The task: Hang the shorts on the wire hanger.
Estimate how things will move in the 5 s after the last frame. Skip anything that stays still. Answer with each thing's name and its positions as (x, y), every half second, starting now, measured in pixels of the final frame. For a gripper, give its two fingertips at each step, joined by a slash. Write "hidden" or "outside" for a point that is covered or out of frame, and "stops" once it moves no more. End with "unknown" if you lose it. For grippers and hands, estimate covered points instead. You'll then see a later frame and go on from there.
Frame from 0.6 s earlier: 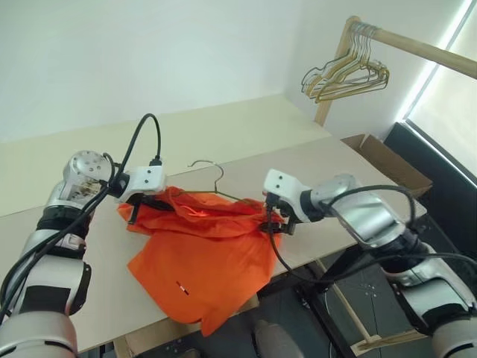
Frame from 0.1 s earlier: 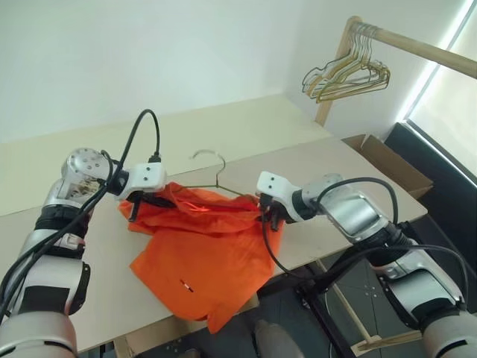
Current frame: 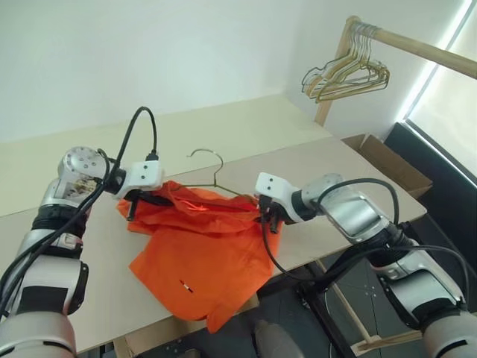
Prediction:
orange shorts: (206, 247) (230, 235) (255, 222) (340, 203) (412, 190) (415, 199) (421, 213) (422, 223) (421, 225) (420, 232) (418, 248)
wire hanger: (211, 189) (257, 173) (303, 157) hidden hidden hidden hidden hidden hidden hidden hidden
left gripper: (177, 203)/(176, 207) (189, 157)/(198, 172) (201, 110)/(220, 138) (217, 103)/(241, 128) (221, 102)/(249, 124) (218, 104)/(246, 128) (218, 104)/(245, 128) (218, 104)/(246, 129) (219, 103)/(244, 128) (211, 121)/(233, 148) (191, 162)/(206, 194)
right gripper: (253, 217)/(255, 221) (281, 217)/(282, 222) (309, 218)/(310, 222) (375, 191)/(376, 196) (427, 167)/(429, 172) (439, 174)/(441, 179) (459, 182)/(461, 187) (467, 188)/(469, 192) outside outside (315, 141)/(292, 171)

